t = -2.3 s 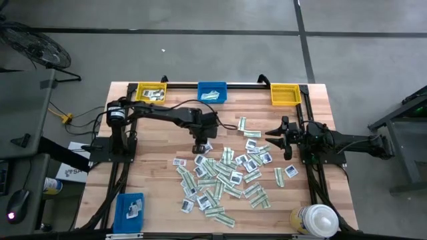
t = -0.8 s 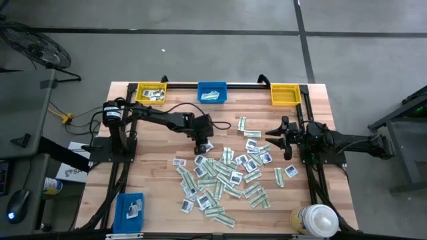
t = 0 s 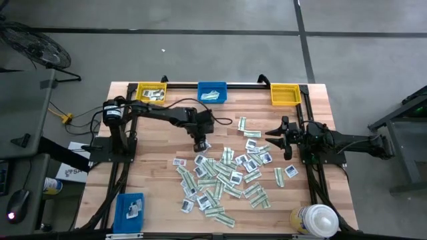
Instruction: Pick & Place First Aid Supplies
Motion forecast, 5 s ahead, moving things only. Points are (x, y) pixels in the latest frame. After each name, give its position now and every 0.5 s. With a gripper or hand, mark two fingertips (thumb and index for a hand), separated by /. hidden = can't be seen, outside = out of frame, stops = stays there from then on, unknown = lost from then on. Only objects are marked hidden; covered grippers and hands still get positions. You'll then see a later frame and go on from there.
white and blue square wipe packet: (206, 145) (207, 131) (207, 117) (208, 106) (208, 95) (209, 90) (211, 93) stops
human hand: outside outside (185, 239)/(191, 235) (186, 232)/(189, 226) (187, 224)/(188, 215) (188, 219)/(187, 208) (188, 219)/(188, 209) (193, 216)/(192, 205) (201, 207)/(198, 198) (211, 196)/(207, 188) (215, 197)/(210, 187)
robot's left gripper: (205, 141)/(205, 141) (207, 132)/(207, 132) (206, 114)/(206, 114) (203, 89)/(203, 89) (206, 83)/(206, 83) (205, 85)/(206, 86) (205, 87)/(207, 89) (208, 92)/(210, 96) (208, 88)/(210, 93) (209, 90)/(214, 92) (210, 90)/(214, 91)

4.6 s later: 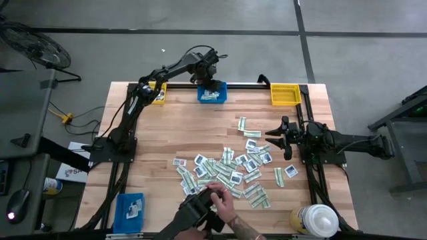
white and blue square wipe packet: (213, 94) (213, 94) hidden hidden hidden (207, 89) (193, 85) (179, 83) (159, 91) (155, 95) (155, 95)
human hand: (213, 194)/(208, 186) (216, 198)/(211, 188) (219, 200)/(214, 191) (219, 202)/(215, 193) (219, 204)/(215, 194) (217, 205)/(213, 194) (205, 201)/(201, 191) (192, 198)/(186, 190) (169, 201)/(162, 194) (166, 203)/(157, 197) (166, 203)/(158, 197)
robot's left gripper: (209, 90)/(214, 92) (210, 90)/(215, 92) (209, 92)/(214, 94) (209, 91)/(211, 92) (211, 87)/(212, 87) (212, 87)/(212, 87) (195, 83)/(195, 83) (183, 81)/(183, 81) (163, 90)/(163, 90) (156, 92)/(156, 92) (154, 89)/(159, 91)

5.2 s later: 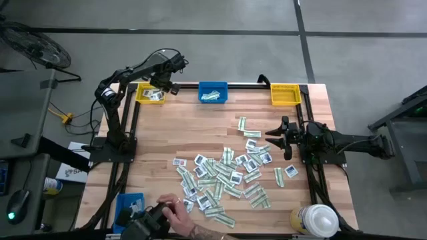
human hand: (164, 209)/(158, 201) (170, 232)/(162, 221) outside outside outside outside outside outside outside outside outside
robot's left gripper: (157, 87)/(162, 89) (171, 95)/(174, 99) (180, 111)/(182, 115) (177, 133)/(178, 138) (172, 151)/(175, 155) (172, 156)/(177, 158) (172, 159)/(177, 160) (172, 157)/(177, 159) (169, 162)/(174, 163) (170, 162)/(175, 163) (169, 162)/(169, 162)

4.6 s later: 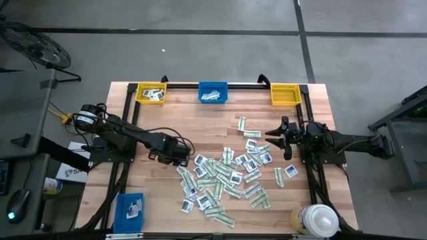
small white ointment packet: hidden hidden hidden hidden (210, 140) (215, 129) (218, 125) (218, 125) (219, 125) hidden hidden
robot's left gripper: (168, 162)/(174, 163) (169, 162)/(169, 162) (179, 155)/(179, 155) (192, 150)/(192, 150) (206, 139)/(206, 139) (211, 129)/(211, 129) (214, 125)/(214, 125) (215, 125)/(215, 125) (216, 125)/(216, 125) (207, 120)/(210, 124) (195, 117)/(199, 121)
robot's right gripper: (265, 140)/(265, 134) (265, 140)/(265, 134) (265, 133)/(266, 128) (265, 131)/(266, 128) (263, 128)/(263, 126) (245, 126)/(246, 124) (223, 129)/(224, 126) (220, 128)/(221, 126) (221, 128)/(221, 128) (230, 120)/(230, 120) (270, 103)/(270, 103)

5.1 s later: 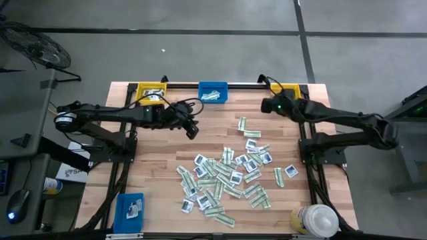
robot's left gripper: (194, 117)/(198, 121) (190, 114)/(193, 119) (179, 112)/(182, 117) (171, 117)/(174, 122) (172, 127)/(174, 131) (172, 151)/(175, 154) (175, 161)/(178, 164) (176, 164)/(179, 167) stops
robot's right gripper: (274, 101)/(274, 101) (282, 98)/(282, 98) (280, 96)/(280, 96) (275, 96)/(279, 98) (268, 96)/(273, 97) (264, 94)/(269, 94) (260, 100)/(265, 99) (251, 109)/(254, 107) (237, 136)/(237, 136) (209, 168)/(209, 168) (192, 174)/(192, 174)

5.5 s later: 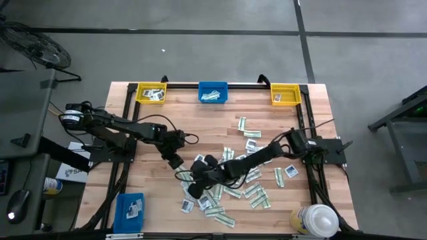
robot's left gripper: (176, 163)/(179, 167) (176, 163)/(179, 167) (176, 163)/(179, 167) (176, 163)/(179, 167) (175, 165)/(178, 168) (172, 166)/(175, 169) (173, 169)/(176, 172) (176, 170)/(179, 172) (177, 171)/(177, 171) (178, 170)/(178, 170) (174, 159)/(174, 159)
robot's right gripper: (190, 176)/(190, 176) (190, 176)/(190, 176) (190, 177)/(190, 177) (191, 177)/(191, 177) (193, 178)/(193, 178) (193, 177)/(193, 177) (193, 177)/(193, 177) (193, 177)/(193, 177) (193, 177)/(193, 177) (195, 165)/(195, 165) (200, 151)/(200, 151)

